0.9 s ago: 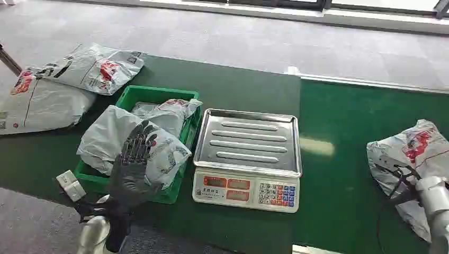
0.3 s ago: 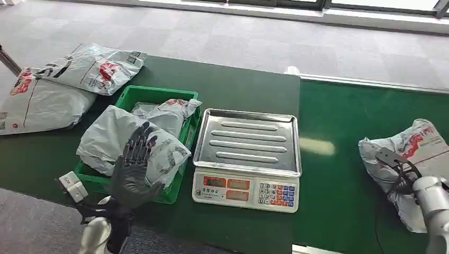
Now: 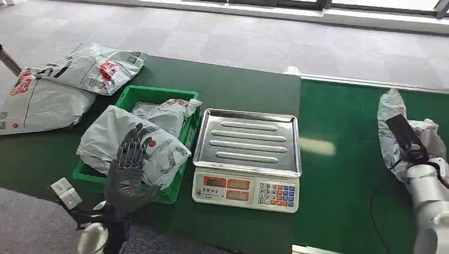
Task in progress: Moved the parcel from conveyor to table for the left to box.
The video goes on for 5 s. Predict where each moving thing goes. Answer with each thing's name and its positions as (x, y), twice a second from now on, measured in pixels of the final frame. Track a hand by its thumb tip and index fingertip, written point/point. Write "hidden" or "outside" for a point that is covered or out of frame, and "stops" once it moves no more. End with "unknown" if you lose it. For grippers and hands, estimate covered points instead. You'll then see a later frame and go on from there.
gray plastic parcel with red and black print: (408, 139) (301, 96) (246, 134) (242, 139) (239, 144) (239, 144) (239, 144) (246, 149) (225, 106) (185, 90) (145, 106)
left robot hand: (159, 187)/(150, 138) (161, 182)/(154, 132) (165, 184)/(157, 135) (156, 169)/(136, 122) (147, 155)/(114, 109) (200, 130)/(190, 81) (221, 140)/(219, 95) (239, 146)/(226, 133) (198, 106)/(188, 92) (152, 94)/(140, 82) (118, 113)/(102, 104)
right robot hand: (401, 144)/(410, 129) (304, 125)/(312, 109) (249, 152)/(246, 142) (240, 159)/(242, 123) (232, 165)/(238, 105) (363, 131)/(411, 117) (363, 140)/(416, 136) (356, 142)/(410, 138) (368, 156)/(423, 155) (376, 168)/(432, 168) (377, 173)/(434, 172)

